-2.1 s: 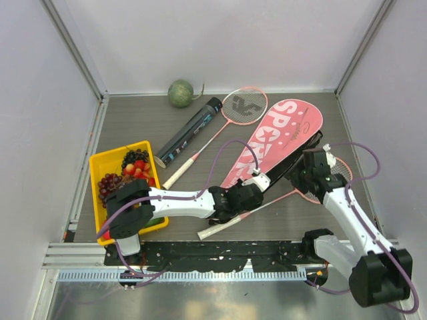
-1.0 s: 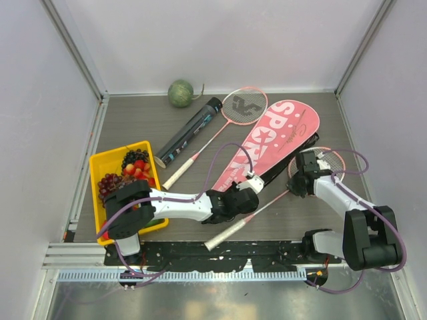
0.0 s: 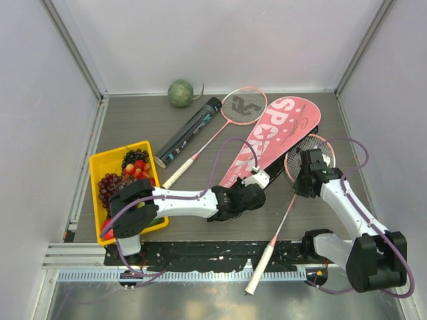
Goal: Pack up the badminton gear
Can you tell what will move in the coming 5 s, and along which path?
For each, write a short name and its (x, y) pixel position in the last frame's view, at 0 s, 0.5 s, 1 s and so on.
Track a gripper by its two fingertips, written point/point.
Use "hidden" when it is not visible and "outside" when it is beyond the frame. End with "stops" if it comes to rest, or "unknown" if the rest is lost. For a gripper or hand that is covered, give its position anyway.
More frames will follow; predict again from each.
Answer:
pink racket bag: (271, 144) (271, 144) (271, 146) (271, 147) (271, 148) (272, 149) (275, 151) (275, 152) (273, 153) (273, 154) (276, 158)
pink badminton racket: (290, 209) (284, 201) (272, 195) (271, 187) (273, 178) (275, 179) (276, 182) (276, 181) (275, 181) (275, 177) (277, 171)
robot's left gripper: (237, 191)/(237, 191) (240, 192)/(240, 192) (243, 196)/(243, 196) (243, 198)/(243, 198) (243, 200)/(243, 200) (247, 200)/(247, 200) (247, 202)/(247, 202) (247, 202)/(247, 202) (248, 203)/(248, 203) (245, 205)/(245, 205) (246, 207)/(246, 207)
robot's right gripper: (296, 192)/(297, 193) (291, 187)/(292, 188) (280, 177)/(281, 178) (275, 174)/(276, 175) (273, 161)/(274, 162) (268, 166)/(276, 172) (264, 193)/(271, 198) (263, 193)/(269, 197) (265, 190)/(271, 194) (265, 188)/(266, 188) (269, 176)/(270, 176)

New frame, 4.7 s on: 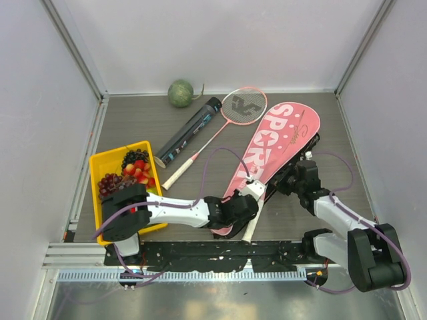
pink racket bag: (274, 156) (279, 159) (288, 162) (273, 157) (272, 155) (269, 158) (268, 159) (266, 158) (265, 157) (266, 156) (271, 155)
pink badminton racket: (275, 173) (278, 170) hidden hidden hidden hidden hidden hidden hidden hidden (268, 156)
robot's left gripper: (243, 207)/(243, 207) (249, 207)/(249, 207) (254, 211)/(254, 211) (249, 204)/(249, 204) (246, 201)/(246, 201) (243, 196)/(243, 196) (240, 193)/(240, 193) (239, 188)/(239, 188) (240, 184)/(240, 184) (237, 188)/(237, 188) (232, 194)/(239, 196)
robot's right gripper: (267, 180)/(268, 181) (268, 176)/(269, 177) (268, 176)/(268, 177) (258, 160)/(264, 169) (273, 167)/(283, 175) (280, 171)/(292, 182) (274, 173)/(284, 184) (273, 172)/(280, 183) (269, 175)/(272, 180) (271, 170)/(272, 171) (289, 161)/(289, 161)

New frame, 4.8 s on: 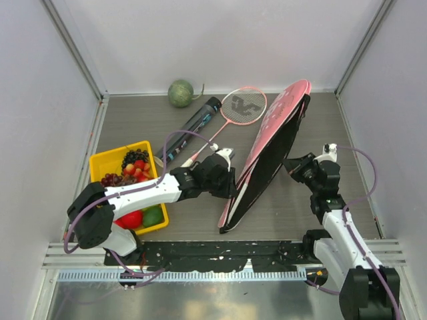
pink racket bag: (268, 154) (278, 156) (280, 157) (277, 157) (278, 157) (270, 160) (262, 161) (260, 160) (260, 160) (260, 160) (261, 165)
pink badminton racket: (264, 155) (275, 158) (278, 160) (275, 161) (277, 161) (272, 161) (267, 161) (265, 161) (265, 162) (265, 162) (268, 166)
robot's left gripper: (231, 192)/(237, 193) (229, 192)/(238, 195) (246, 184)/(254, 191) (265, 188)/(273, 197) (265, 193)/(273, 204) (264, 197)/(271, 207) (263, 201)/(263, 201) (262, 197)/(262, 197) (261, 196)/(261, 196) (254, 195)/(258, 200) (218, 162)/(229, 171)
robot's right gripper: (284, 161)/(284, 161) (292, 161)/(293, 162) (285, 153)/(286, 153) (281, 152)/(282, 152) (281, 153)/(281, 153) (279, 152)/(279, 152) (276, 153)/(280, 155) (268, 147)/(281, 152) (257, 149)/(273, 152) (267, 153)/(268, 153) (272, 154)/(274, 154)

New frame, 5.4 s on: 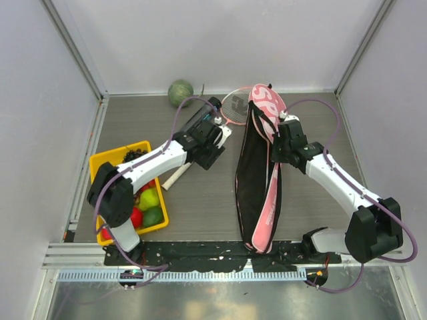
pink racket bag: (260, 167) (260, 166) (262, 165) (266, 165) (272, 162) (275, 158) (275, 153) (276, 150) (276, 148) (274, 148) (271, 148)
pink badminton racket with logo: (216, 137) (216, 137) (216, 140) (218, 145) (218, 148) (222, 150) (226, 152) (231, 154) (239, 156) (238, 158) (232, 159)
robot's left gripper: (200, 157)/(208, 164) (187, 160)/(196, 168) (187, 168)/(192, 172) (195, 177)/(196, 177) (195, 182)/(197, 183) (201, 182)/(203, 182) (207, 188)/(210, 189) (211, 191)/(214, 193) (221, 196)/(224, 197) (214, 199)/(216, 201) (210, 200)/(212, 202)
robot's right gripper: (272, 156)/(274, 156) (273, 154)/(275, 154) (275, 153)/(277, 153) (279, 154)/(281, 154) (278, 153)/(280, 153) (276, 149)/(278, 149) (274, 143)/(275, 143) (275, 141)/(276, 141) (271, 141)/(272, 141) (267, 144)/(268, 144) (264, 143)/(265, 143)

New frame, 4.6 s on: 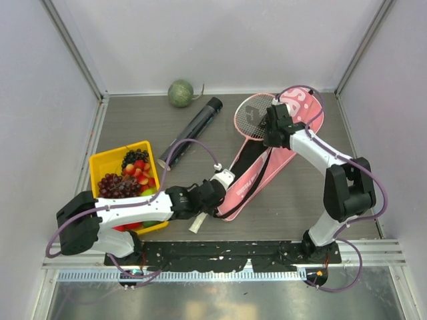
pink racket bag: (273, 149) (270, 148) (266, 153) (257, 164) (250, 165) (241, 165) (238, 165) (236, 163) (236, 163) (237, 164) (245, 163)
pink badminton racket with logo: (236, 159) (231, 159) (228, 162) (233, 167) (240, 163) (238, 165) (237, 165) (237, 165) (238, 165) (238, 165) (246, 163)
robot's left gripper: (212, 199)/(215, 201) (207, 200)/(209, 203) (200, 199)/(202, 202) (206, 195)/(208, 198) (223, 191)/(226, 193) (220, 180)/(230, 186) (211, 216)/(212, 216) (229, 220)/(230, 220) (232, 220)/(235, 221) (207, 195)/(216, 198) (192, 170)/(203, 172)
robot's right gripper: (267, 143)/(268, 144) (262, 145)/(264, 145) (261, 147)/(262, 147) (256, 155)/(257, 154) (245, 155)/(247, 155) (241, 155)/(242, 155) (239, 152)/(240, 152) (238, 152)/(240, 152) (238, 152)/(239, 152) (239, 152)/(240, 152) (246, 147)/(247, 147)

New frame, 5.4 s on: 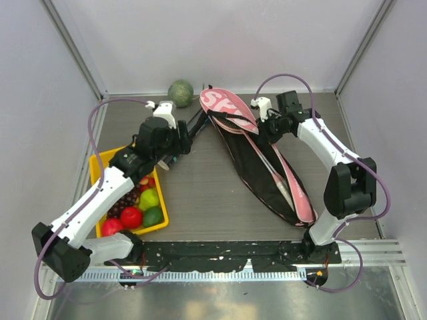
pink racket bag: (260, 159) (261, 166) (261, 166) (258, 163) (253, 162) (252, 157) (251, 161) (248, 162) (247, 163) (248, 165) (248, 168)
pink badminton racket: (262, 156) (263, 163) (264, 165) (262, 163) (257, 161) (257, 156) (258, 158) hidden hidden hidden hidden
pink badminton racket with logo: (260, 157) (261, 165) (262, 166) (260, 164) (255, 162) (254, 157) (256, 159) hidden hidden hidden hidden
robot's left gripper: (176, 140)/(191, 140) (175, 140)/(191, 134) (183, 142)/(194, 136) (186, 143)/(195, 137) (190, 136)/(190, 135) (187, 136)/(187, 135) (187, 141)/(187, 141) (184, 141)/(184, 141) (184, 142)/(184, 142) (185, 143)/(185, 143) (185, 146)/(185, 146)
robot's right gripper: (259, 142)/(259, 141) (266, 149)/(267, 148) (264, 149)/(264, 148) (262, 150)/(262, 149) (260, 151)/(261, 148) (258, 130)/(271, 129) (217, 142)/(225, 139) (193, 161)/(199, 158) (191, 160)/(198, 157) (194, 165)/(203, 160) (190, 167)/(198, 163)

